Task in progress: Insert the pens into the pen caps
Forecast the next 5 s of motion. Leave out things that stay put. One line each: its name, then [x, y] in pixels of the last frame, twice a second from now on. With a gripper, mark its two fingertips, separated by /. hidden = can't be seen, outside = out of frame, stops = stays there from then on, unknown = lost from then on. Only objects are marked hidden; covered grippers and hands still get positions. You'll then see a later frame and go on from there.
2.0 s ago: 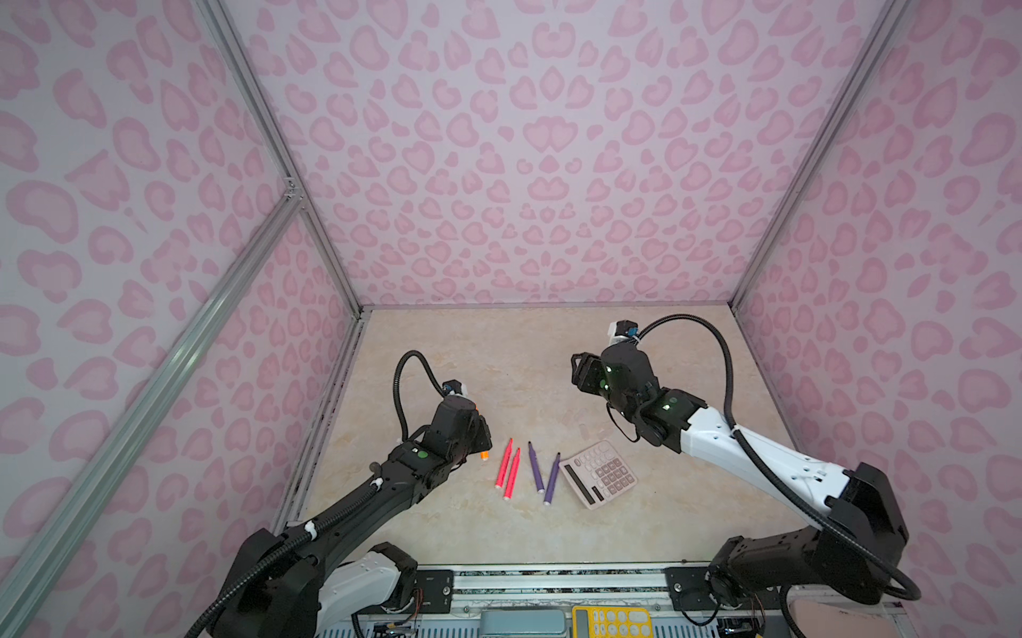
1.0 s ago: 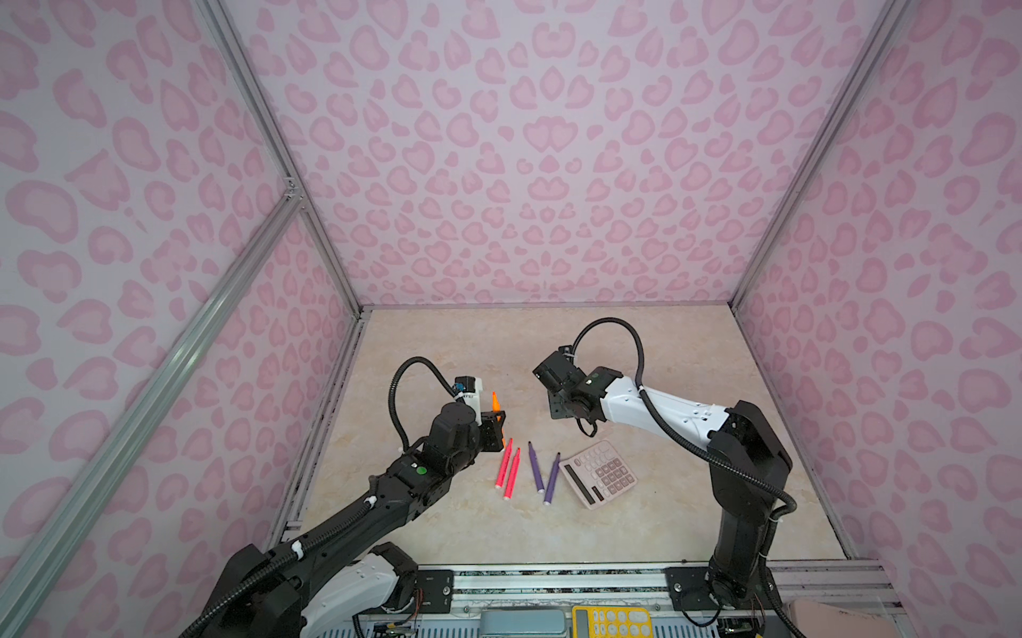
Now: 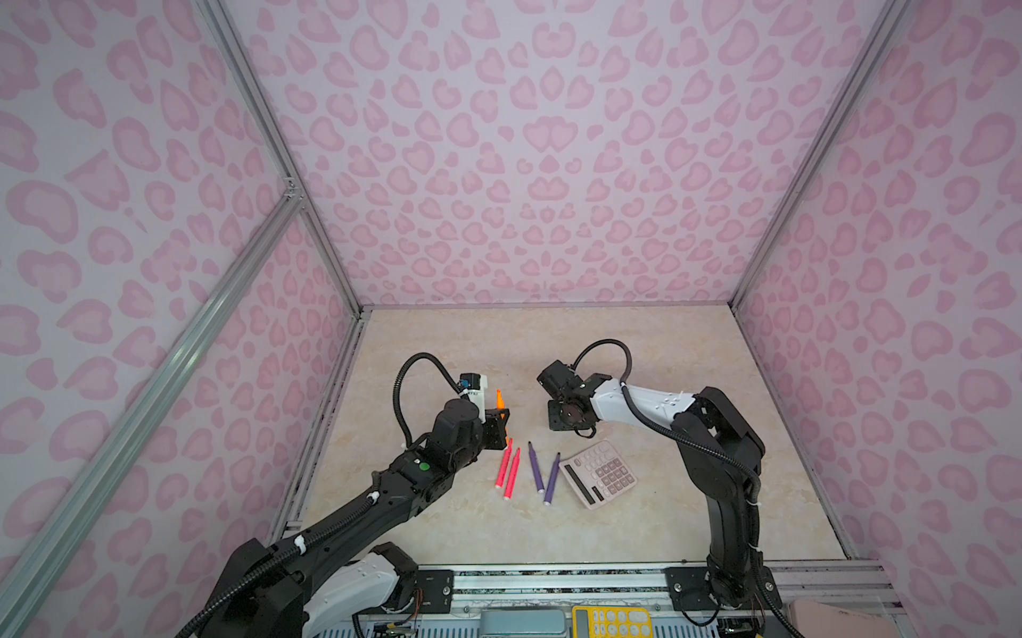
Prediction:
orange highlighter pen: [501, 416] [505, 418] [505, 418] [505, 418] [506, 419] [522, 426] [532, 426] stops
robot's left gripper: [503, 412]/[508, 412] [505, 413]/[510, 413] [505, 413]/[510, 413] [506, 413]/[511, 413] [508, 414]/[513, 415] [524, 419]/[528, 420] [536, 419]/[540, 420] stops
robot's right gripper: [557, 420]/[572, 419] [554, 418]/[570, 417] [555, 417]/[570, 416] [556, 416]/[567, 415] [562, 415]/[567, 414] [573, 412]/[577, 412] [556, 363]/[560, 364] [542, 366]/[545, 367] [530, 379]/[533, 379] stops

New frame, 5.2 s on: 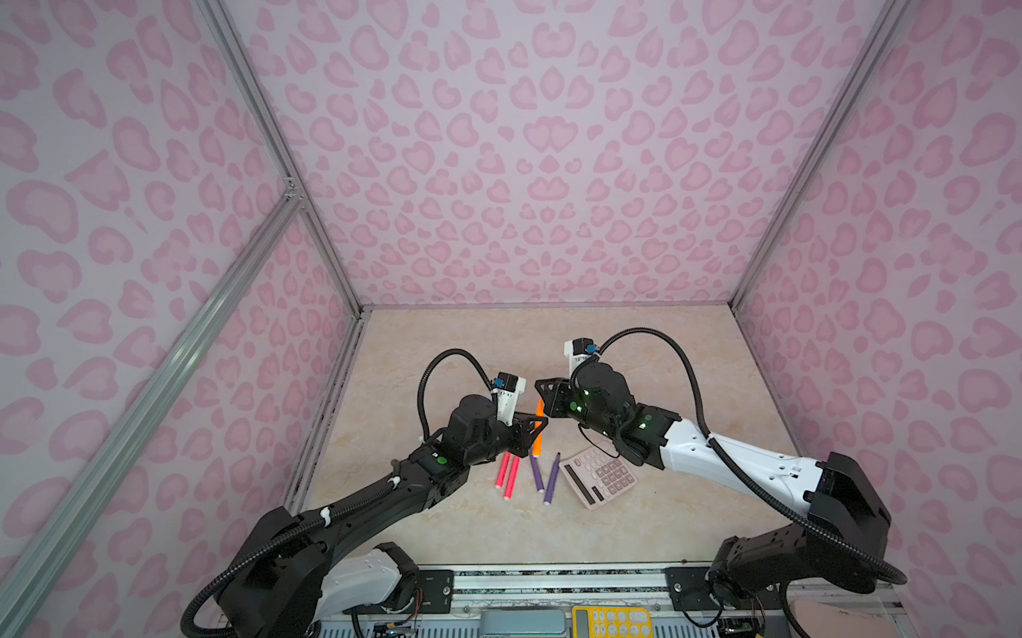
orange highlighter pen: [540, 426] [535, 427] [530, 431] [532, 431] [532, 426] [535, 424] [533, 429] [532, 434] [523, 444] [519, 453] [516, 457]
robot's left gripper: [543, 420]/[547, 421] [538, 419]/[542, 420] [534, 422]/[538, 424] [535, 420]/[539, 422] [537, 416]/[541, 417] [540, 417]/[544, 418] [539, 419]/[543, 420] [533, 422]/[538, 423] [521, 430]/[526, 431] [518, 437]/[522, 438] [516, 443]/[519, 443]
robot's right gripper: [537, 384]/[540, 384] [531, 388]/[535, 389] [530, 392]/[533, 392] [531, 392]/[540, 391] [520, 378]/[540, 379] [520, 379]/[534, 380] [524, 384]/[527, 384] [520, 390]/[524, 390] [512, 401]/[515, 401] [507, 409]/[511, 409] [505, 415]/[508, 415]

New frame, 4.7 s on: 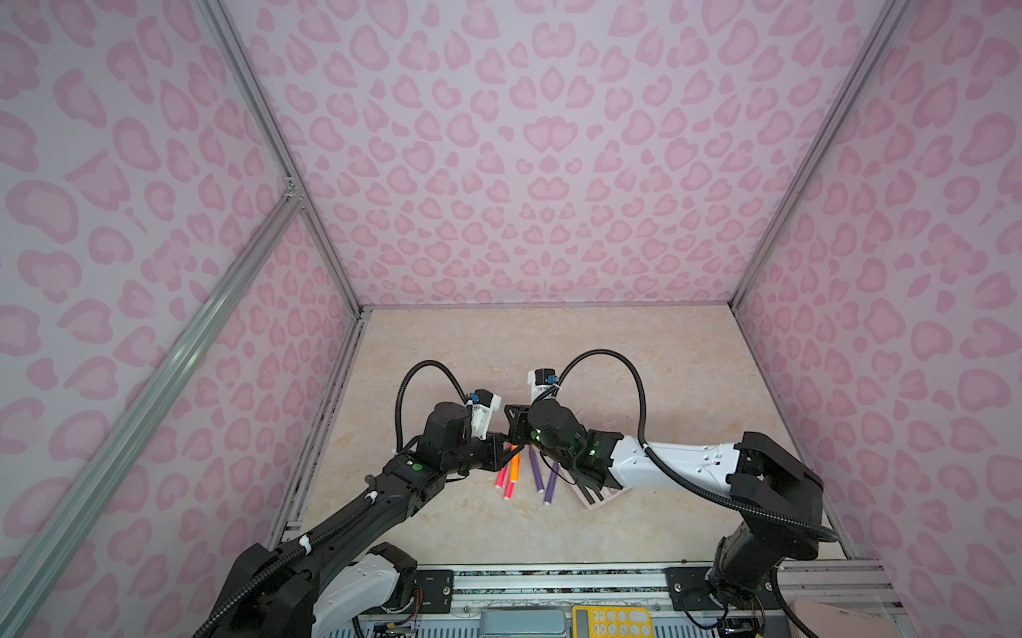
orange highlighter pen: [516, 456] [516, 458] [494, 441] [480, 433] [478, 434] [477, 434] hidden hidden hidden [477, 434] hidden
robot's left gripper: [516, 440]/[520, 441] [517, 442]/[521, 442] [486, 414]/[492, 412] [478, 423]/[483, 421] [477, 428]/[482, 427] [471, 428]/[483, 425] [493, 422]/[508, 422] [500, 447]/[514, 449] [505, 453]/[519, 456] [498, 455]/[512, 458] [503, 456]/[510, 457]
robot's right gripper: [505, 412]/[509, 412] [507, 413]/[510, 413] [524, 397]/[548, 397] [554, 374]/[578, 377] [553, 383]/[576, 385] [562, 379]/[586, 382] [571, 376]/[595, 380] [579, 350]/[603, 356] [601, 363]/[626, 369] stops

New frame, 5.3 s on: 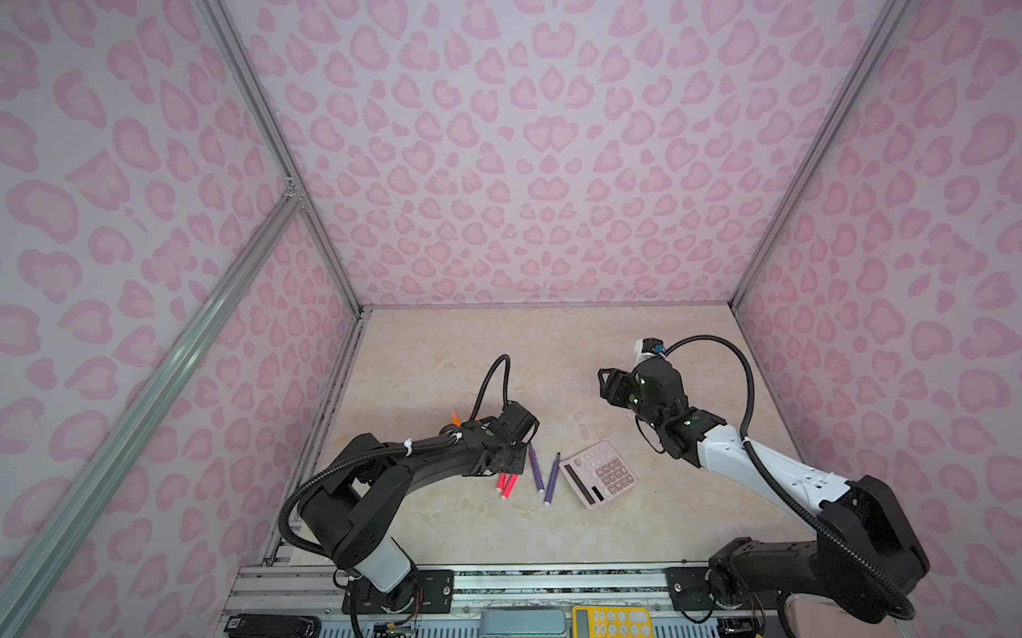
pink highlighter pen: [506, 464] [514, 449] [521, 433] [529, 418] [527, 418] [533, 419] stops
robot's left gripper: [507, 457]/[511, 458] [521, 403]/[526, 404] [528, 405]/[533, 407] [530, 408]/[535, 410] [528, 410]/[532, 412] [535, 415]/[540, 416] [534, 416]/[539, 418] [532, 415]/[543, 419] [535, 414]/[551, 421] stops
robot's right gripper: [599, 372]/[622, 378] [550, 382]/[568, 386] [529, 394]/[542, 396] [527, 394]/[530, 395] [526, 394]/[527, 395] [522, 393]/[531, 395] [526, 393]/[526, 394] [526, 393]/[527, 393] [531, 392]/[532, 392] [531, 393]/[535, 394] [571, 382]/[591, 385]

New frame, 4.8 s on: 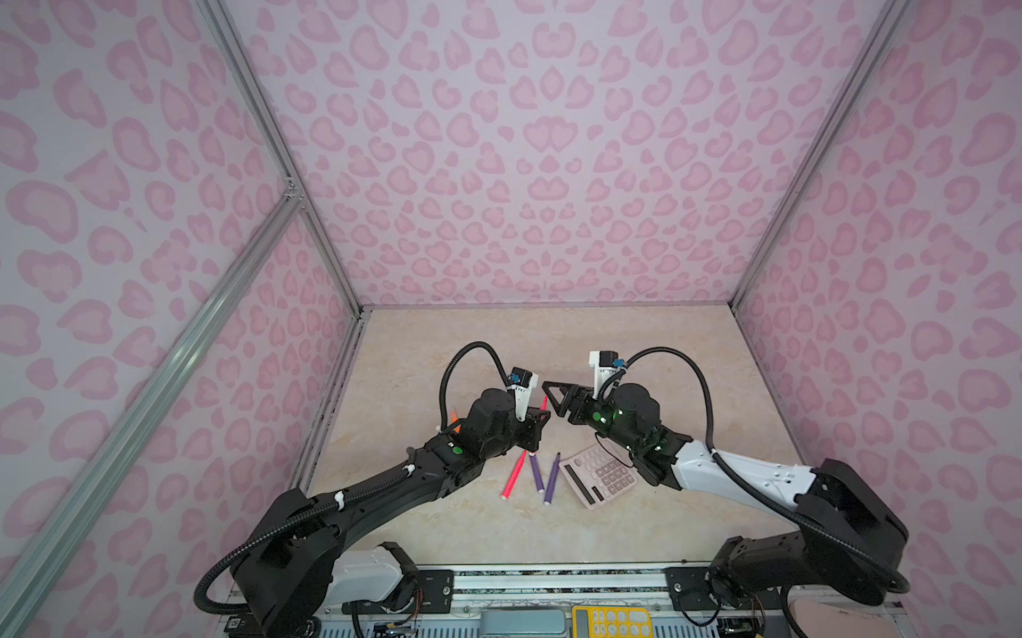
pink highlighter pen: [540, 423] [530, 422] [520, 421] [517, 421] [517, 421] [517, 421] [521, 423] [537, 431] [549, 435] stops
robot's left gripper: [544, 413]/[550, 415] [525, 412]/[531, 413] [517, 412]/[522, 412] [518, 410]/[524, 411] [519, 411]/[525, 412] [519, 410]/[525, 411] [522, 412]/[528, 413] [543, 417]/[548, 419] [564, 427]/[568, 430] [559, 421]/[563, 425] [554, 420]/[559, 423]
robot's right gripper: [544, 385]/[560, 387] [601, 401]/[622, 406] [571, 424]/[584, 423] [577, 429]/[589, 426] [580, 426]/[590, 424] [582, 429]/[589, 428] [590, 427]/[594, 427] [608, 387]/[612, 388] [564, 376]/[567, 376] [559, 380]/[562, 380] [556, 387]/[559, 387]

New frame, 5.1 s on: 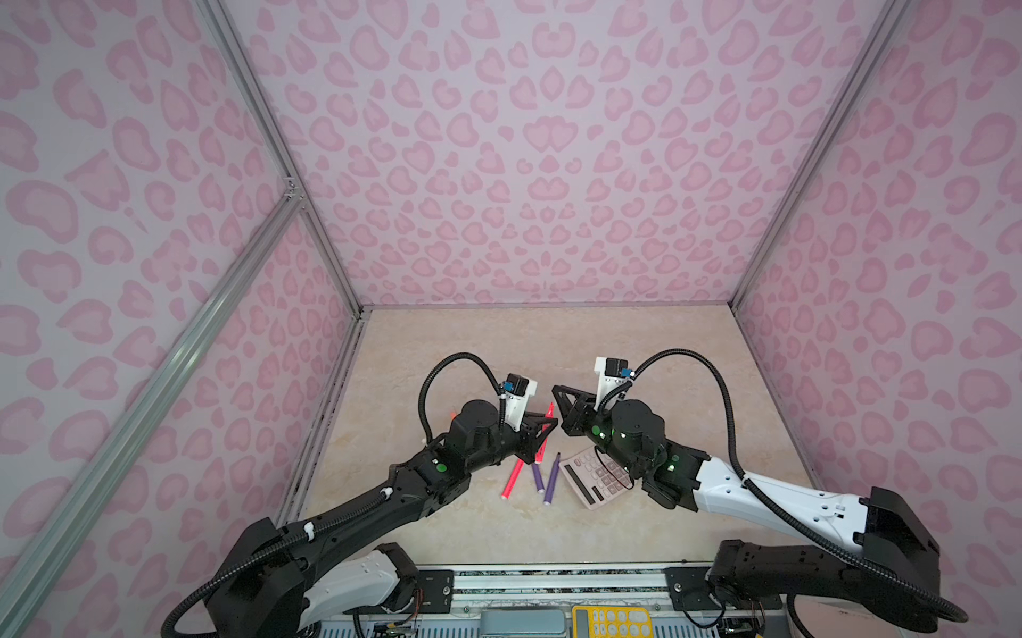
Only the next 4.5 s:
robot's right gripper: [555, 388]/[558, 388] [555, 382]/[558, 383] [548, 384]/[552, 385] [549, 387]/[552, 387] [544, 397]/[548, 397] [543, 406]/[547, 406] [536, 401]/[555, 400] [538, 379]/[552, 380] [536, 381]/[538, 381] [531, 389]/[534, 388]

